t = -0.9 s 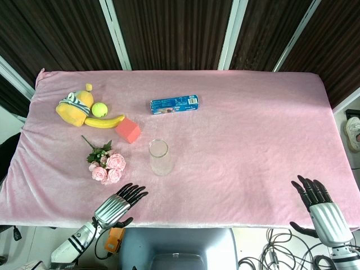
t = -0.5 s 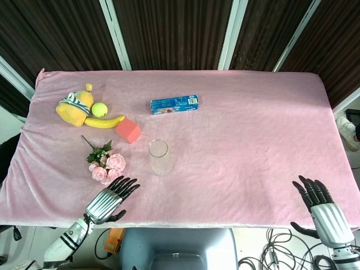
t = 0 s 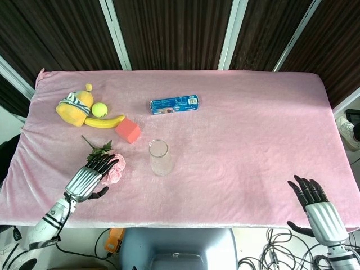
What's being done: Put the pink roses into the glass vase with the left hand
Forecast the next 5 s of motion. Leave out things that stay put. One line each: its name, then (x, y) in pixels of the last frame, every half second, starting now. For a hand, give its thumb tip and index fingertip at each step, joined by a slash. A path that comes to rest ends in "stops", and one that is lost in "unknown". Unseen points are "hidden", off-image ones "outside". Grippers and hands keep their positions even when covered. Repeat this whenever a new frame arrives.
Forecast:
pink rose bouquet: (105, 164) (105, 164) (97, 165) (82, 156) (66, 141) (93, 129) (124, 124) (133, 128) (140, 135) (148, 139) (150, 140)
left robot hand: (107, 187)/(119, 160) (104, 181)/(115, 155) (97, 180)/(108, 159) (73, 175)/(87, 149) (58, 156)/(64, 130) (92, 135)/(91, 114) (125, 125)/(123, 109) (134, 127)/(131, 113) (142, 136)/(139, 121) (148, 144)/(144, 115) (152, 147)/(144, 109)

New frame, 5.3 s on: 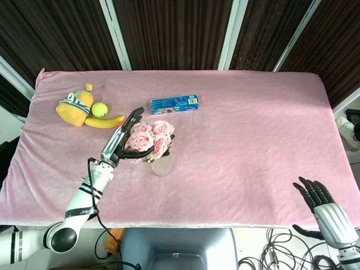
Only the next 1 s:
left robot hand: (153, 147)/(143, 109) (134, 160)/(127, 120) (85, 178)/(79, 142)

